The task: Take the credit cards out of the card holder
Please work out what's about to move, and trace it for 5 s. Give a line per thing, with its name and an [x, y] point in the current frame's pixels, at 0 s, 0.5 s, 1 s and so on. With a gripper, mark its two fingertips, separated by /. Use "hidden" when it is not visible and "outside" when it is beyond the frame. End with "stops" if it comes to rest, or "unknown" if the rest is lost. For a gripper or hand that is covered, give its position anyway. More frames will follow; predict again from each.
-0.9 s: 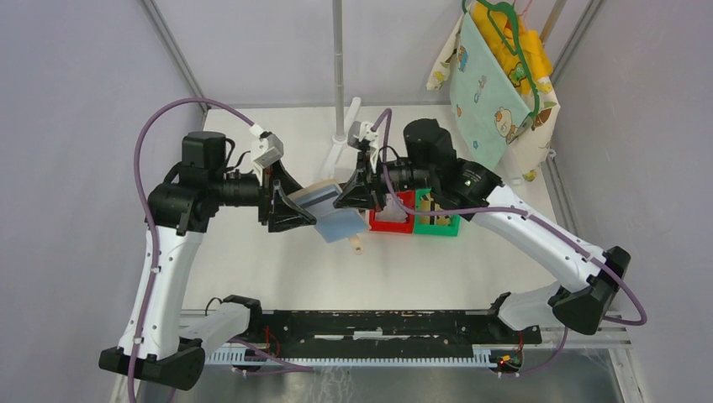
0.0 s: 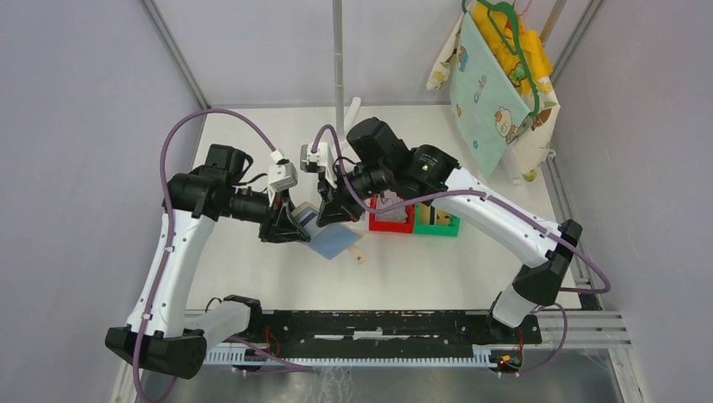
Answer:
tan and blue card holder: [323, 230] [329, 215] [331, 183] [330, 187] [330, 190] [333, 194] [331, 191] [329, 186] [328, 180] [325, 192] [323, 227]
silver card with black stripe: [312, 220] [316, 206] [321, 175] [322, 177] [321, 180] [328, 185] [334, 189] [351, 184] [368, 178] [384, 182] [391, 199]
robot's left gripper: [311, 230]/[311, 237] [316, 217]/[316, 218] [323, 187]/[323, 188] [324, 193]/[324, 194] [323, 196]/[323, 197] [326, 199]/[326, 200] [323, 196]/[323, 197] [323, 193]/[323, 194] [322, 182]/[322, 183] [315, 190]/[315, 192] [306, 221]/[306, 224]
robot's right gripper: [318, 220]/[318, 220] [328, 192]/[338, 171] [329, 203]/[335, 190] [327, 196]/[331, 187] [323, 189]/[323, 189] [330, 194]/[330, 194] [336, 194]/[336, 194] [339, 198]/[339, 194] [345, 189]/[345, 189] [391, 185]/[391, 185] [392, 202]/[392, 202]

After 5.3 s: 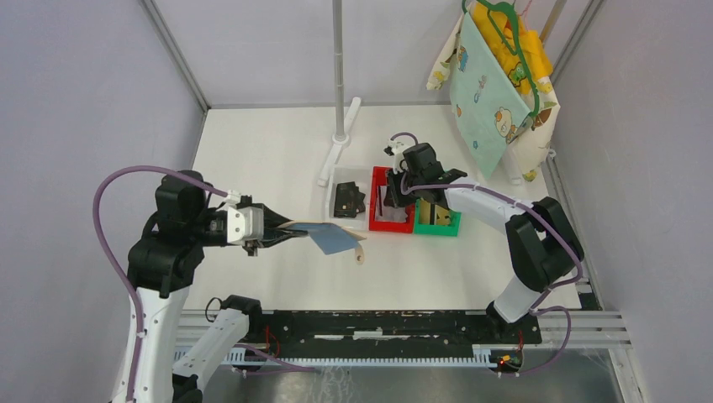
tan and blue card holder: [323, 235] [319, 243] [306, 241] [291, 235] [287, 234] stops
robot's left gripper: [308, 225]/[308, 228] [310, 229]/[310, 231] [300, 247]/[300, 249] [283, 224]/[284, 227] [284, 232]/[286, 243] [280, 211]/[295, 234] [240, 181]/[264, 185] [249, 195]/[272, 193] [258, 196]/[285, 197] [254, 192]/[281, 193] [243, 191]/[272, 188]
robot's right gripper: [385, 202]/[389, 201] [381, 174]/[407, 161] [386, 186]/[411, 173] [401, 181]/[430, 173] [415, 181]/[445, 176] [437, 183]/[469, 184] [490, 220]/[521, 234] [513, 222]/[541, 241] [513, 203]/[543, 222] [498, 196]/[532, 207] [484, 195]/[518, 197]

